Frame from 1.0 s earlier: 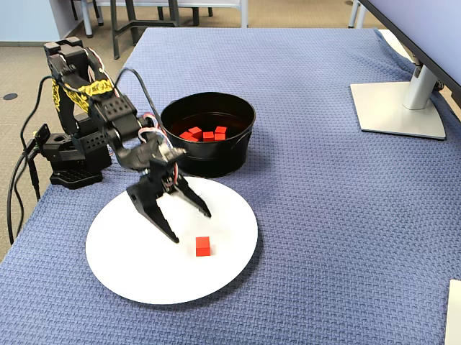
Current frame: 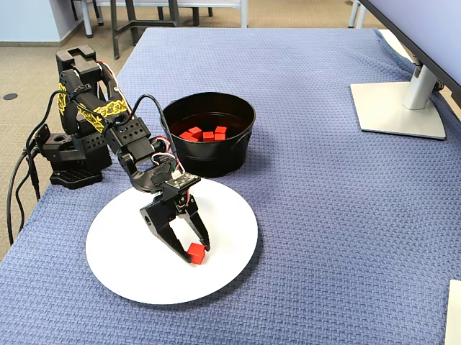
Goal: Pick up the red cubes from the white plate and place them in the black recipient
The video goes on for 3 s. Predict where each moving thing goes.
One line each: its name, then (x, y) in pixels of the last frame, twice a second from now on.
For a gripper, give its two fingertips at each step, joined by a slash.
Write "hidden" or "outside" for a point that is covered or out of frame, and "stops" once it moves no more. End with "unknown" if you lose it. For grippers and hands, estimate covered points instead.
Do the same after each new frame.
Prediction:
red cube: (196, 253) (195, 254) (183, 170) (196, 152) (209, 134) stops
gripper: (195, 262)/(202, 258) (195, 262)/(197, 260) (181, 183)/(183, 182) (200, 106)/(212, 97) (171, 136)/(181, 129) (153, 161)/(159, 159) (152, 168)/(157, 167)

